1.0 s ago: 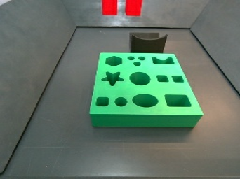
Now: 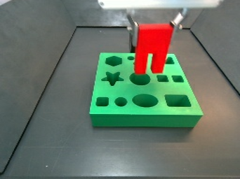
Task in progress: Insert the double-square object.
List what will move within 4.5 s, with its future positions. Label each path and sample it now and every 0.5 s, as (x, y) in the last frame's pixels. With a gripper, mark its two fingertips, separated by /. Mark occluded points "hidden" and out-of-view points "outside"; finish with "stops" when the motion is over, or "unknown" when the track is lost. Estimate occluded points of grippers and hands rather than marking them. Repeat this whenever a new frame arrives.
red double-square peg: (153, 46) (162, 56) (168, 61) (169, 61) (171, 59) (175, 55) (176, 57) (177, 58) (179, 59) (180, 61)
gripper: (161, 43)/(143, 44) (169, 52)/(152, 52) (175, 58)/(159, 58) (177, 57)/(160, 57) (178, 57)/(161, 56) (182, 55)/(165, 54) (184, 57)/(168, 56) (185, 55)/(168, 54) (188, 54)/(171, 54) (189, 56)/(172, 56)

